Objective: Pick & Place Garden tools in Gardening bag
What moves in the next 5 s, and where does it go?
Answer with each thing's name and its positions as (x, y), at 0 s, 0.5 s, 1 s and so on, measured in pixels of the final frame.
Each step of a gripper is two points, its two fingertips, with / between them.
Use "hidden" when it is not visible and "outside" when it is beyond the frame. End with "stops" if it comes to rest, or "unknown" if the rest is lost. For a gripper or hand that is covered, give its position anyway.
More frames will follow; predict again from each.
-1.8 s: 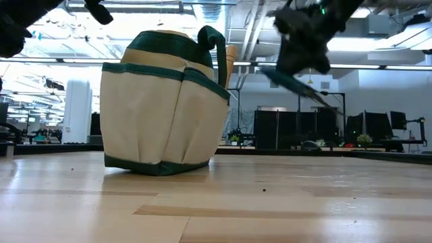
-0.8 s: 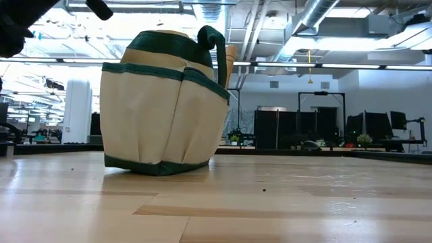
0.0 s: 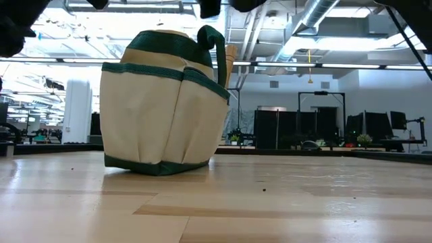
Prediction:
green-handled pruning shears: (210, 3) hidden (196, 1) (193, 2) (184, 3) (185, 2) (184, 2) (183, 1) hidden (85, 120) (115, 162)

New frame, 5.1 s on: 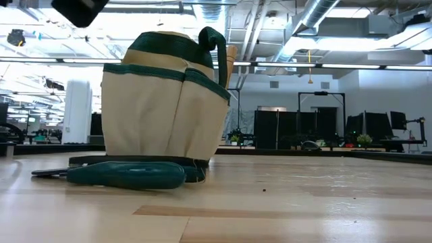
green-handled pruning shears: (123, 172) (123, 172) (123, 172) (123, 172) (123, 172) (111, 173) (91, 175) (71, 178) (99, 122) (126, 66) (154, 11)
beige and green gardening bag: (165, 105) (165, 105) (174, 109) (186, 114) stops
robot's left gripper: outside outside (167, 60)/(140, 22) (178, 75)/(154, 40) (144, 107)/(121, 85) (167, 115)/(154, 100) (160, 161)/(145, 155) (103, 200)/(91, 198) (124, 147)/(122, 145) outside (154, 7)/(156, 5)

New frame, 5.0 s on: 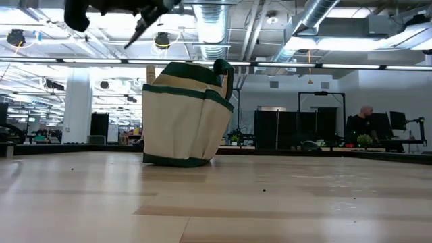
green-handled pruning shears: (154, 11) (141, 7) (128, 3) (120, 1) (130, 1) (162, 2) (188, 1) (189, 2) (178, 11) (174, 29) (165, 44)
robot's left gripper: (154, 7)/(156, 5) outside outside outside outside outside outside outside outside outside outside
robot's right gripper: outside outside outside outside outside outside outside outside outside outside (163, 9)/(162, 11)

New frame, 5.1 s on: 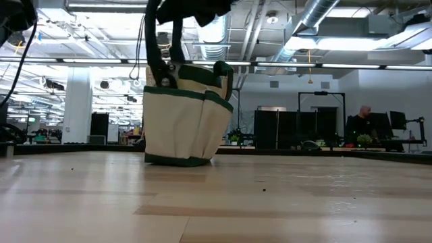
green-handled pruning shears: (163, 47) (155, 38) (157, 46) (156, 82) (153, 92) (157, 96) stops
beige and green gardening bag: (187, 115) (179, 111) (178, 113) (178, 117) (176, 117) (181, 119) stops
robot's right gripper: (160, 10)/(159, 13) outside (154, 9)/(154, 12) (150, 51)/(151, 53) (148, 66)/(150, 68) (153, 72)/(155, 73) (154, 77)/(156, 78) (161, 92)/(164, 93) (154, 70)/(163, 77) (178, 9)/(186, 26) (343, 4)/(334, 25)

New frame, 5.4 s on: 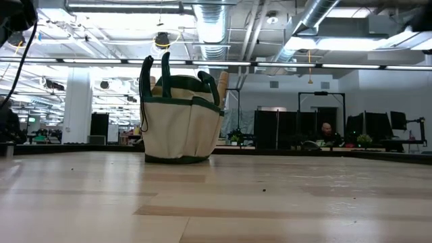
wooden-handled trowel: hidden hidden hidden hidden hidden (415, 172) (417, 172) (419, 173) (410, 171) (394, 168) (401, 168)
robot's right gripper: outside outside outside outside (429, 131)/(412, 135) outside (408, 99)/outside outside (431, 173)/outside (397, 150)/(431, 153) (362, 112)/(356, 124)

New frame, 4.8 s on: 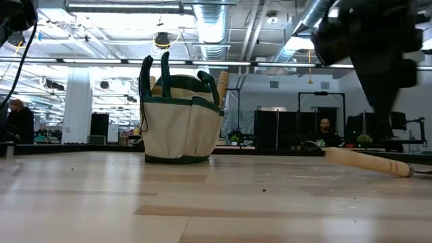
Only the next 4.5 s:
wooden-handled trowel: (397, 168) (406, 169) (415, 170) (410, 168) (410, 169) (318, 88) (242, 59) (216, 61) (212, 67) (205, 78)
robot's right gripper: (374, 107)/(385, 121) (420, 155)/(381, 156) (421, 167)/(375, 164) (368, 158)/(339, 154) (368, 183)/(352, 179) (302, 111)/(300, 113) (222, 4)/(226, 8) (209, 16)/(214, 20) (211, 22)/(216, 25) (202, 36)/(207, 39)

